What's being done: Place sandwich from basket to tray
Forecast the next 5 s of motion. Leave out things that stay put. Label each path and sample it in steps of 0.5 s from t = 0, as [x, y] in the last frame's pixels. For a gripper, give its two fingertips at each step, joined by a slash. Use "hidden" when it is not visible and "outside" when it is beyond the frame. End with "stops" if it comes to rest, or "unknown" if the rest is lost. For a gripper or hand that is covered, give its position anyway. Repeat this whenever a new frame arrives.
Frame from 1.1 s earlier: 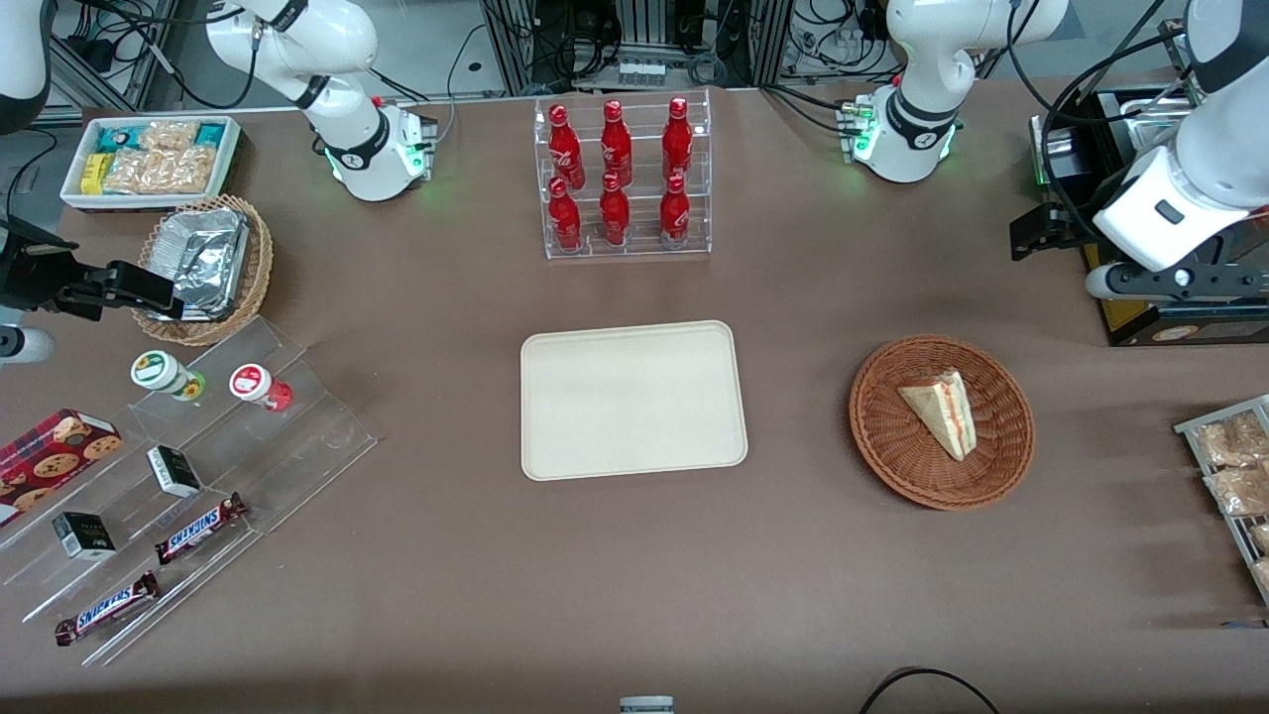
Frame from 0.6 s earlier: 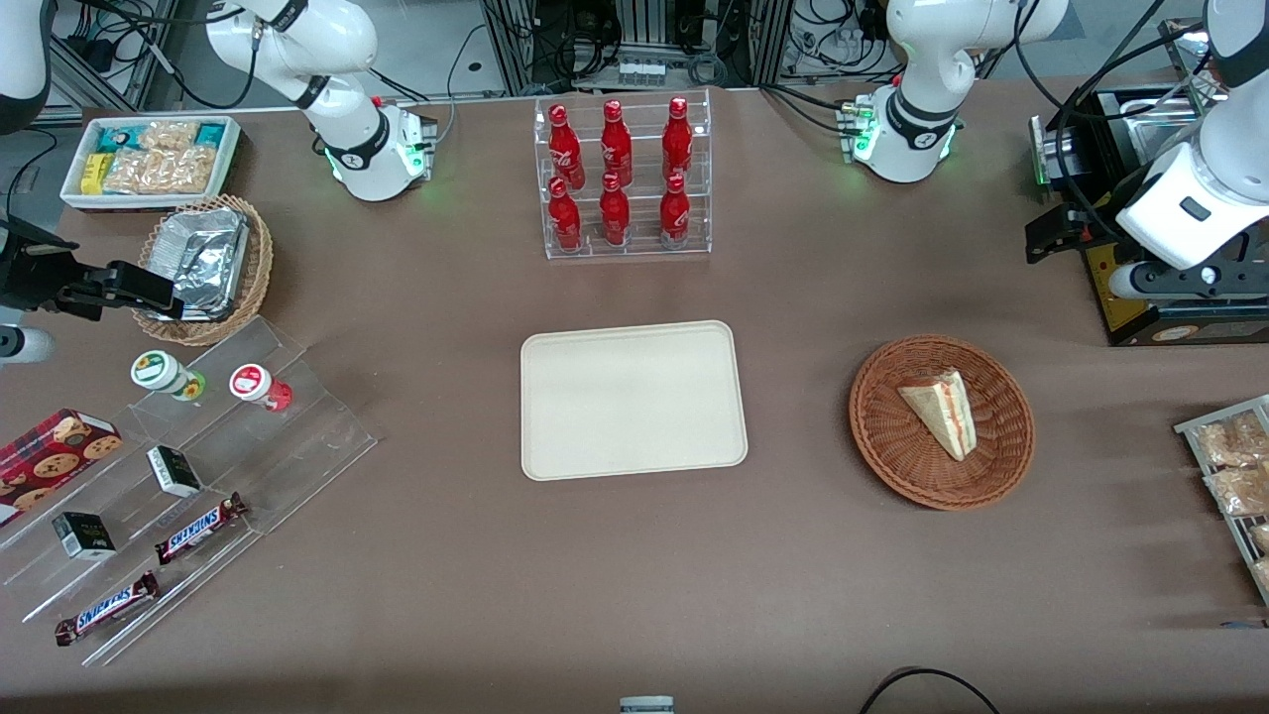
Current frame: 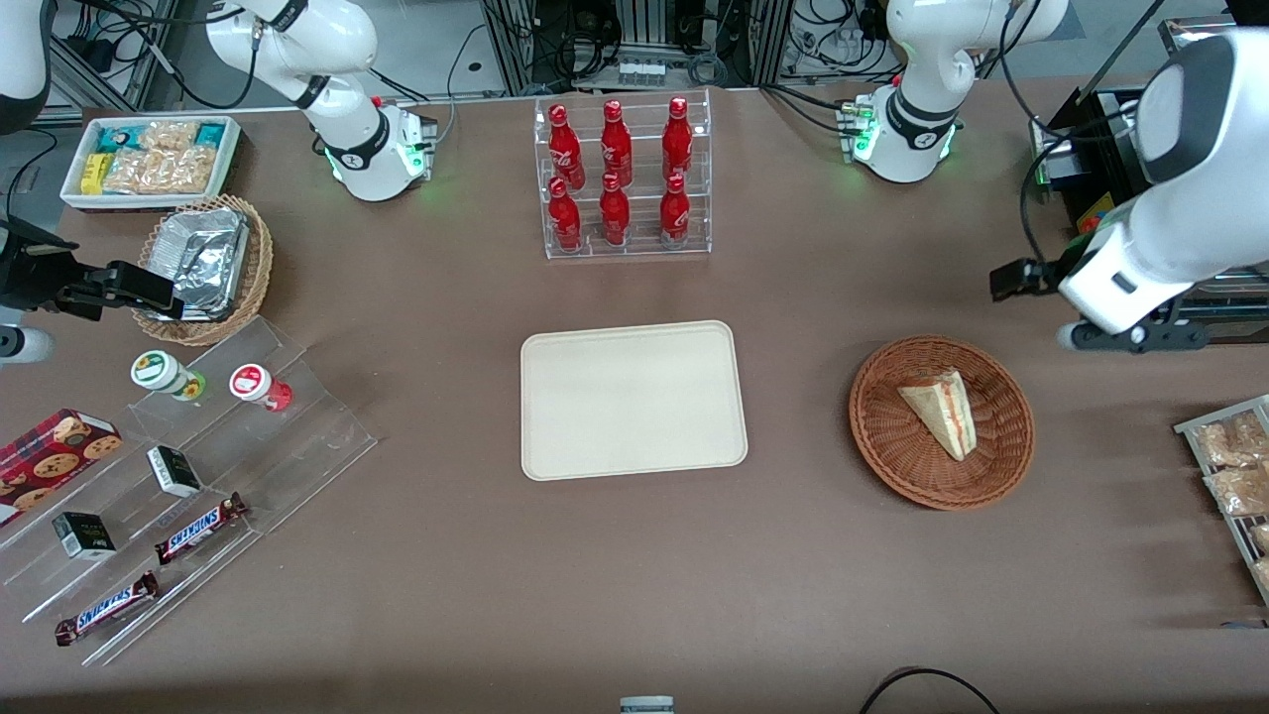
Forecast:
triangular sandwich: [942, 411] [942, 411] [942, 411] [942, 411] [942, 411] [942, 411] [941, 408] [922, 399] [847, 402] [748, 401] [675, 401]
gripper: [997, 297]/[1069, 296] [955, 350]/[1017, 342] [940, 390]/[993, 368] [932, 400]/[976, 371] [922, 407]/[964, 378] [917, 408]/[955, 383] [934, 399]/[950, 390] [923, 375]/[932, 371] [840, 365]/[850, 363] [732, 361]/[742, 360] [668, 371]/[677, 370]

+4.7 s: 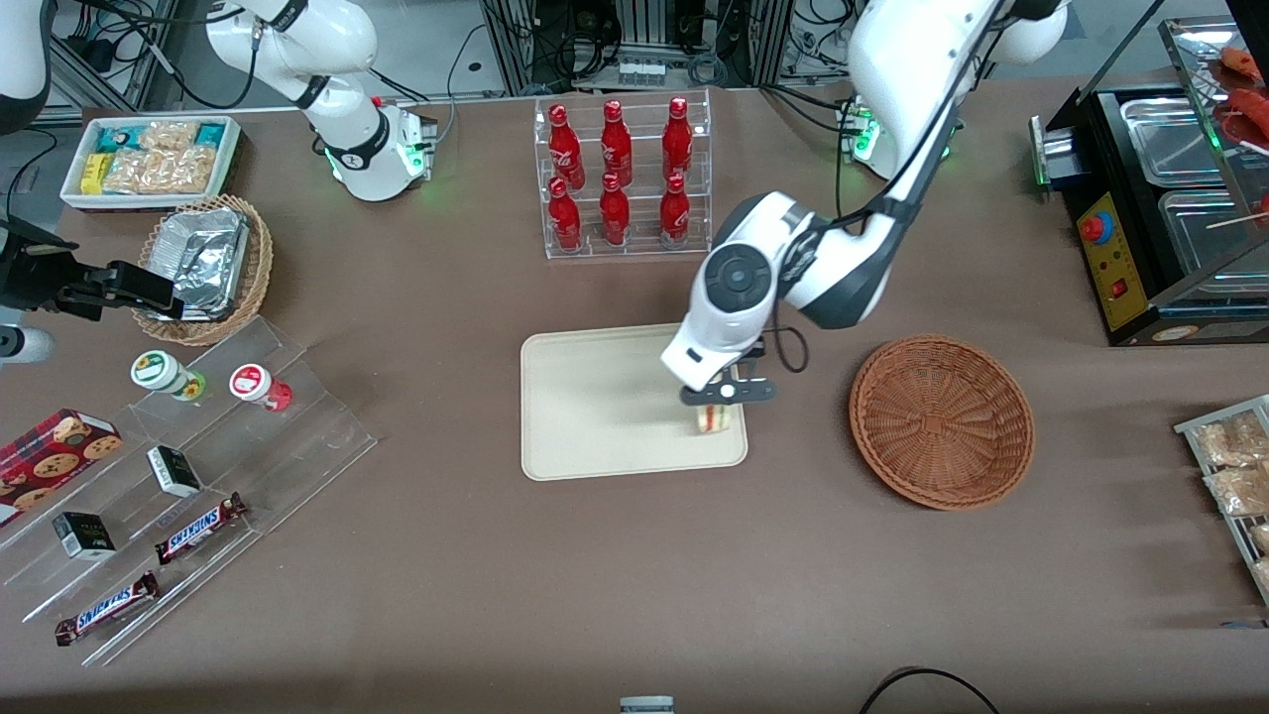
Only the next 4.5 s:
triangular sandwich: [712, 401] [654, 401] [646, 398] [639, 395] stops
gripper: [708, 365]/[718, 364] [653, 372]/[662, 371] [631, 367]/[640, 367] [631, 369]/[640, 368] [635, 374]/[643, 373] [619, 381]/[654, 377] [616, 376]/[673, 370] [698, 377]/[762, 369] [818, 374]/[887, 374] [919, 325]/[992, 329]

